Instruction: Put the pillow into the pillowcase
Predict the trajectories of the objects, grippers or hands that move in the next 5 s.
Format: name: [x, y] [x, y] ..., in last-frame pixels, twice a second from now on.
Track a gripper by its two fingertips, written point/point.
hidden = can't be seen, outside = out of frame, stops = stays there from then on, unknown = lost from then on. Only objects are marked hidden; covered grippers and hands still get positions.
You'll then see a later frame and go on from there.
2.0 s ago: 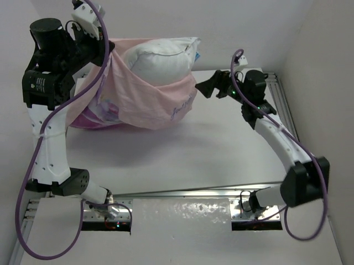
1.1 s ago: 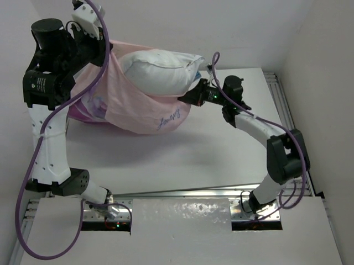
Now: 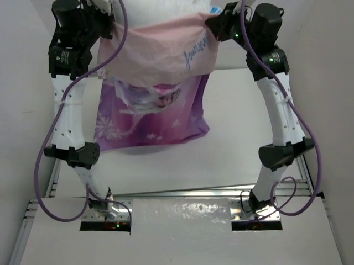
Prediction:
white pillow: [158, 58] [197, 55] [194, 98] [200, 109] [203, 115] [203, 114] [213, 104] [218, 100] [221, 100] [224, 100] [224, 100]
pink and purple Elsa pillowcase: [155, 81] [196, 69] [205, 99] [206, 108] [206, 113] [206, 112] [215, 105] [220, 103] [222, 102] [226, 102] [226, 102]
robot's left gripper: [113, 15]/[114, 15] [153, 19]/[154, 19] [144, 80]/[144, 80] [149, 98]/[149, 98] [144, 103]/[144, 103] [138, 102]/[140, 103] [120, 81]/[139, 88] [142, 117]/[151, 117] [154, 116]/[167, 116] [154, 119]/[168, 118] [165, 115]/[166, 115]
robot's right gripper: [208, 21]/[209, 20] [208, 64]/[209, 64] [161, 159]/[163, 149] [148, 132]/[152, 109] [147, 146]/[149, 128] [152, 128]/[152, 128] [167, 101]/[167, 101] [166, 105]/[167, 104] [167, 103]/[168, 103] [168, 102]/[169, 102] [170, 102]/[170, 102]

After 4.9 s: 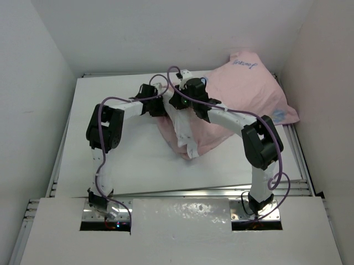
pink and purple Elsa pillowcase: [227, 102] [224, 102] [220, 103] stops
robot's left gripper: [166, 115]/[167, 115] [142, 114]/[142, 114] [139, 106]/[140, 106] [139, 102]/[139, 102] [130, 105]/[130, 105] [133, 98]/[134, 98] [134, 85]/[134, 86] [139, 113]/[145, 115] [148, 126]/[160, 131] [157, 129]/[162, 130] [158, 124]/[159, 125]
robot's right gripper: [169, 102]/[169, 101] [174, 100]/[175, 99] [170, 116]/[170, 115] [172, 121]/[172, 121] [177, 117]/[178, 116] [176, 119]/[177, 118] [168, 117]/[168, 116] [160, 110]/[169, 103] [179, 118]/[190, 109] [179, 135]/[190, 126] [177, 128]/[177, 127]

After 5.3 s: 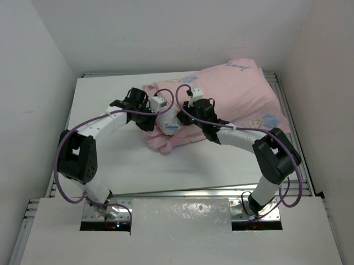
white pillow: [218, 99] [217, 96] [212, 95] [208, 94] [203, 92] [202, 93] stops
pink and purple Elsa pillowcase: [217, 103] [214, 99] [207, 98] [201, 97] [197, 96] [198, 96] [198, 96] [198, 96] [198, 96] stops
robot's left gripper: [154, 130]/[154, 130] [161, 109]/[161, 109] [157, 98]/[157, 98] [141, 85]/[141, 85] [127, 79]/[143, 84] [100, 122]/[115, 131] [110, 127]/[125, 135] [126, 126]/[126, 126] [122, 115]/[122, 115] [113, 114]/[114, 115] [111, 107]/[112, 107]
robot's right gripper: [177, 114]/[178, 114] [174, 105]/[174, 105] [160, 114]/[166, 112] [177, 102]/[191, 97] [252, 117]/[262, 127] [263, 133]/[268, 148] [264, 130]/[265, 138] [265, 131]/[265, 132] [265, 126]/[271, 139] [262, 123]/[265, 131] [258, 128]/[258, 128]

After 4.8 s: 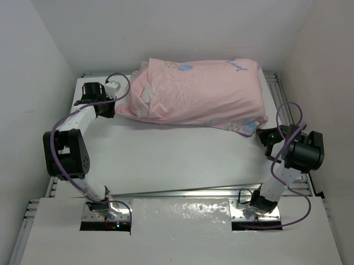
white pillow: [200, 92] [196, 93] [187, 95] [183, 96] [183, 96] [183, 97] [176, 106] [169, 110] [171, 96] [172, 91] [173, 92]
pink and purple Elsa pillowcase: [197, 94] [193, 94] [184, 97] [180, 99] [180, 99] [179, 100] [170, 105] [165, 109] [168, 97] [170, 93] [172, 93]
robot's left gripper: [113, 113]/[114, 113] [107, 105]/[108, 105] [90, 103]/[91, 103] [91, 105]/[92, 105] [93, 102]/[93, 103] [90, 85]/[91, 85] [35, 19]/[37, 20] [27, 42]/[29, 43] [61, 42]/[62, 42] [85, 81]/[103, 81] [90, 112]/[106, 116]
robot's right gripper: [257, 130]/[257, 130] [261, 121]/[267, 128] [242, 130]/[257, 133] [239, 134]/[255, 131] [224, 145]/[239, 142] [233, 120]/[233, 120] [262, 61]/[262, 61] [263, 76]/[264, 76] [245, 56]/[246, 56] [233, 72]/[250, 77] [236, 117]/[251, 122]

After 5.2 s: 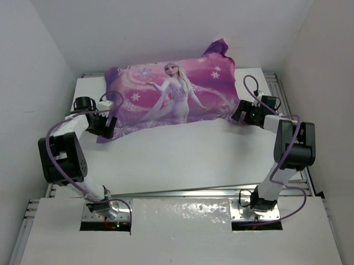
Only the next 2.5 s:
white pillow: [174, 92] [174, 93] [174, 102] [174, 118] [173, 128] [173, 127]
pink and purple Elsa pillowcase: [173, 93] [173, 93] [174, 102] [172, 119] [171, 130] [171, 129]
robot's left gripper: [97, 130]/[113, 136] [110, 124]/[110, 124] [86, 82]/[87, 82] [90, 145]/[91, 145] [55, 151]/[78, 160] [47, 114]/[74, 111]
robot's right gripper: [232, 117]/[247, 121] [236, 115]/[237, 115] [253, 92]/[254, 92] [249, 133]/[260, 141] [270, 114]/[287, 128] [266, 104]/[286, 114]

